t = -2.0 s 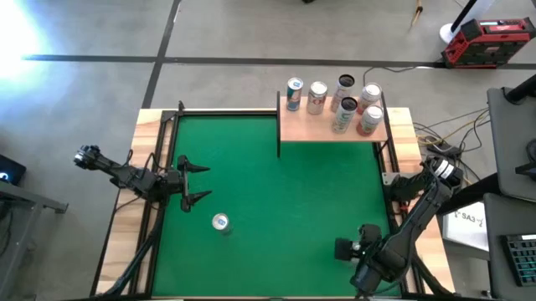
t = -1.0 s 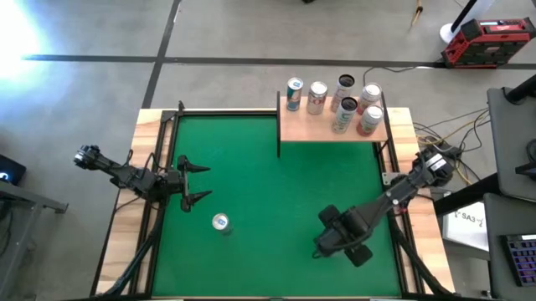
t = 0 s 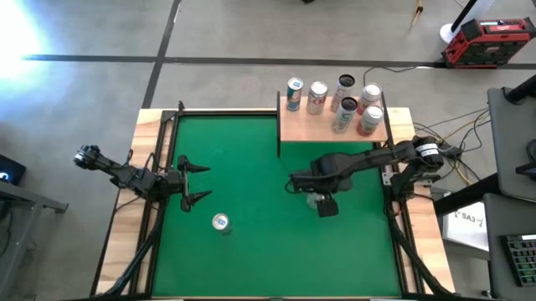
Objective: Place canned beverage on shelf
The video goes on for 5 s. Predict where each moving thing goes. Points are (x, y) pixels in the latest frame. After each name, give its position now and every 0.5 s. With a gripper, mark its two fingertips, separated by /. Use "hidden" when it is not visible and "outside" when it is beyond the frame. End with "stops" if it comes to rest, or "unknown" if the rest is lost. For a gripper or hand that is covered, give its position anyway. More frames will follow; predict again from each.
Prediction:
silver can with green label: (317, 197) (317, 183) (319, 179) stops
robot's right gripper: (317, 186)/(320, 203) (317, 171)/(318, 187) (318, 168)/(320, 184) (316, 166)/(321, 183) (312, 162)/(324, 178) (309, 169)/(328, 174) (310, 176)/(327, 165) (312, 175)/(326, 161) (312, 174)/(325, 164) (310, 174)/(325, 171) (309, 175)/(325, 177)

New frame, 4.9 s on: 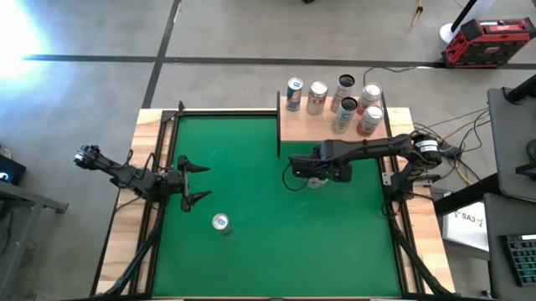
silver can with green label: (318, 176) (323, 183) (323, 184) (323, 184) (323, 184) (323, 184) (323, 184) (323, 183) (322, 171) (319, 146) (318, 134)
robot's right gripper: (309, 175)/(325, 177) (314, 181)/(331, 181) (313, 181)/(332, 180) (311, 180)/(331, 180) (315, 182)/(335, 182) (313, 184)/(332, 181) (312, 183)/(330, 179) (312, 185)/(327, 183) (314, 171)/(332, 170) (310, 141)/(329, 142) (311, 125)/(330, 129)

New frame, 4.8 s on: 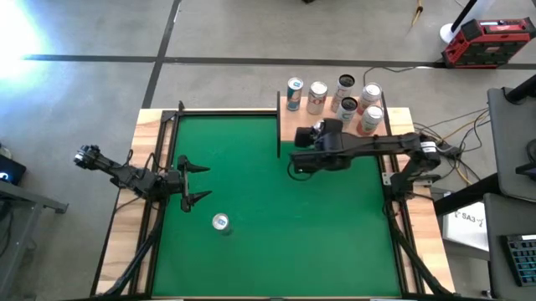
silver can with green label: (320, 135) (317, 130) (317, 125) stops
robot's right gripper: (312, 128)/(331, 131) (309, 122)/(327, 126) (311, 115)/(329, 120) (309, 114)/(327, 118) (310, 113)/(328, 117) (310, 112)/(328, 116) (308, 112)/(329, 118) (305, 124)/(326, 128) (300, 153)/(320, 154) (286, 174)/(306, 169) (280, 188)/(298, 176)

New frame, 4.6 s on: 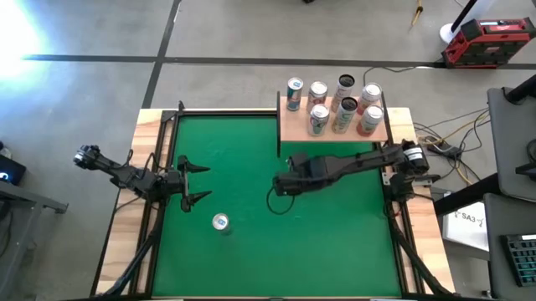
robot's right gripper: (284, 179)/(304, 173) (280, 190)/(299, 177) (288, 193)/(304, 177) (318, 179)/(328, 163) (333, 171)/(342, 158) (337, 169)/(344, 157) stops

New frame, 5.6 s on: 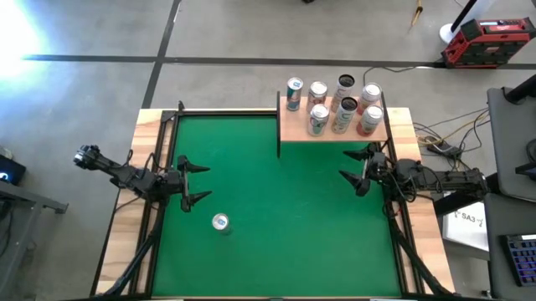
robot's left gripper: (210, 170)/(212, 191) (203, 165)/(205, 188) (202, 157)/(204, 177) (205, 158)/(208, 172) (209, 162)/(219, 173) (210, 187)/(228, 193) (212, 207)/(235, 210) (211, 220)/(235, 220) (216, 224)/(238, 225) (214, 220)/(236, 222) (216, 219)/(236, 223)

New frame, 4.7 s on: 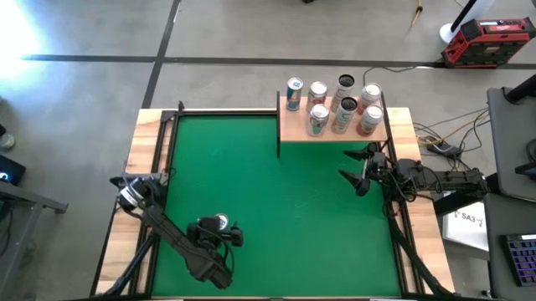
slim teal can: (222, 224) (222, 224) (226, 227) (242, 216) (266, 180) (283, 157) (294, 139) (295, 125) (293, 119) stops
robot's left gripper: (215, 220)/(237, 223) (218, 218)/(235, 222) (223, 221)/(234, 226) (241, 210)/(252, 217) (262, 170)/(276, 176) (279, 146)/(292, 152) (294, 129)/(307, 134) (294, 116)/(306, 121) (292, 109)/(304, 114) stops

